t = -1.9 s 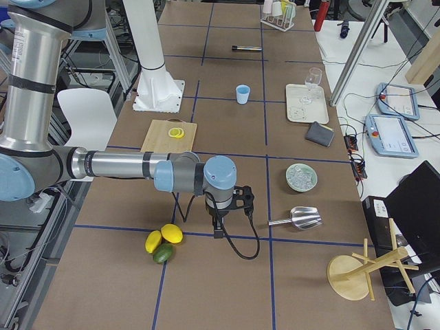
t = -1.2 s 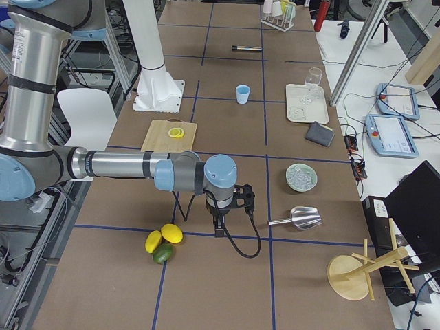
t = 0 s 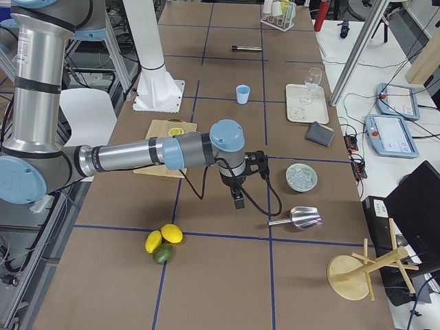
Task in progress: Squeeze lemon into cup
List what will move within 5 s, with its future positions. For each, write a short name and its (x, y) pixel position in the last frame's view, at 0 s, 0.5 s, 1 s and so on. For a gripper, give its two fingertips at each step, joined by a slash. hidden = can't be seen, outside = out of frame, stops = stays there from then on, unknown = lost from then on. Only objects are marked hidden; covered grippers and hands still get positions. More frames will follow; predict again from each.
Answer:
robot's right gripper: (235, 182)/(240, 205) (239, 150)/(242, 170) (224, 124)/(226, 140) (202, 118)/(201, 132) (187, 118)/(185, 131) (182, 124)/(180, 136) (181, 126)/(179, 138) (179, 127)/(177, 139) stops

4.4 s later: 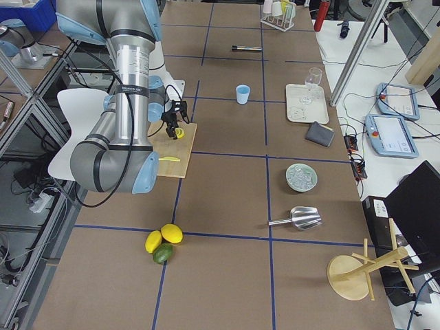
lemon slice: (178, 131) (179, 131) (179, 130) (180, 130) (186, 125) (193, 119) (205, 104) (223, 91) (244, 83) (248, 83) hidden
lemon slice: (178, 132) (179, 132) (179, 132) (180, 131) (186, 126) (192, 120) (203, 105) (220, 90) (239, 78) (243, 78) (233, 85)
lemon slice: (177, 133) (178, 133) (179, 133) (179, 133) (174, 152) (169, 173) (173, 182) (176, 184) stops
robot's right gripper: (177, 129)/(176, 139) (177, 130)/(176, 139) (178, 130)/(177, 139) (180, 125)/(180, 134) (185, 118)/(184, 126) (189, 120)/(189, 121) (201, 102)/(201, 103) (221, 89)/(221, 90) (242, 81)/(242, 82) (247, 81)/(247, 82) (245, 78)/(245, 85)

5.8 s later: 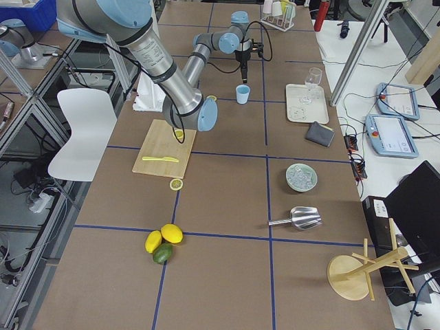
robot's left gripper: outside outside outside outside/(262, 3) (264, 19)/(258, 24) (259, 34)/(258, 38) (257, 44)/(256, 48) (257, 48)/(256, 53) (256, 50)/(255, 54) (256, 51)/(255, 53) (259, 48)/(258, 50)
robot's right gripper: (244, 74)/(245, 84) (255, 81)/(257, 92) (274, 104)/(280, 117) (276, 153)/(282, 172) (254, 194)/(257, 216) (246, 209)/(251, 231) (245, 211)/(249, 233) stops

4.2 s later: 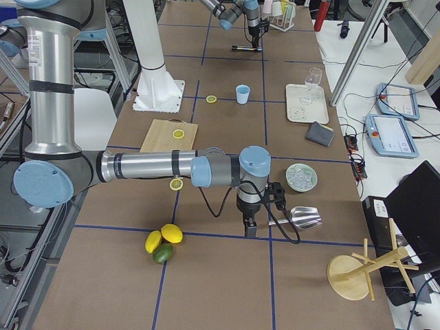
metal muddler with black tip: (247, 48) (251, 45) (255, 43) (260, 41) (266, 42) (263, 49) (259, 57) (254, 65) (248, 74) (243, 82) (248, 74)
robot's left gripper: (256, 50)/(255, 54) (256, 50)/(256, 53) (263, 45)/(262, 47) (277, 38)/(274, 40) (275, 34)/(272, 35) (270, 39)/(266, 40) (261, 51)/(256, 53) (251, 66)/(246, 68) (250, 71)/(246, 72) (248, 78)/(244, 80) (248, 76)/(244, 78)

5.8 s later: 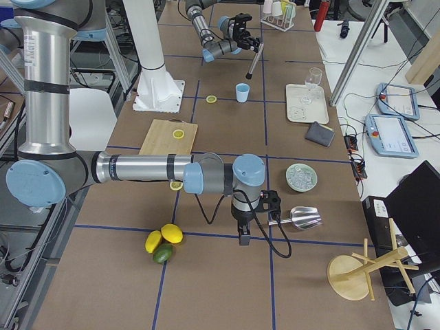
metal muddler with black tip: (255, 61) (258, 56) (261, 51) (258, 45) (250, 41) (248, 43) (246, 46) stops
robot's left gripper: (261, 52)/(257, 53) (274, 53)/(270, 55) (275, 55)/(272, 58) (269, 47)/(267, 50) (259, 45)/(258, 48) (254, 47)/(254, 49) (255, 50)/(254, 53) (255, 49)/(254, 54) (261, 36)/(257, 45) (266, 3)/(261, 11) outside
robot's right gripper: (240, 218)/(242, 242) (240, 218)/(242, 242) (240, 218)/(243, 242) (242, 220)/(245, 244) (244, 225)/(247, 250) (244, 225)/(247, 249) (245, 225)/(248, 249) (246, 224)/(250, 248) stops

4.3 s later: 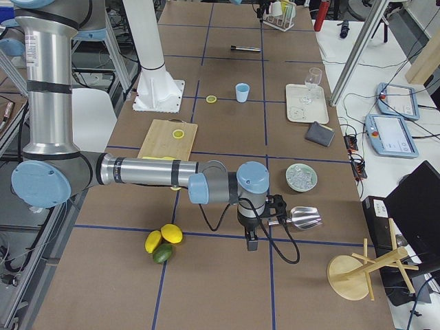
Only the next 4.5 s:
robot's left gripper: (266, 17)/(260, 24) outside outside outside outside stops
robot's right gripper: (247, 223)/(251, 247) (247, 222)/(251, 246) (248, 221)/(252, 245) (248, 220)/(252, 244) (248, 220)/(251, 244) (247, 220)/(251, 244) (245, 213)/(249, 237) (239, 215)/(242, 240) (236, 218)/(238, 242) (235, 219)/(237, 243)

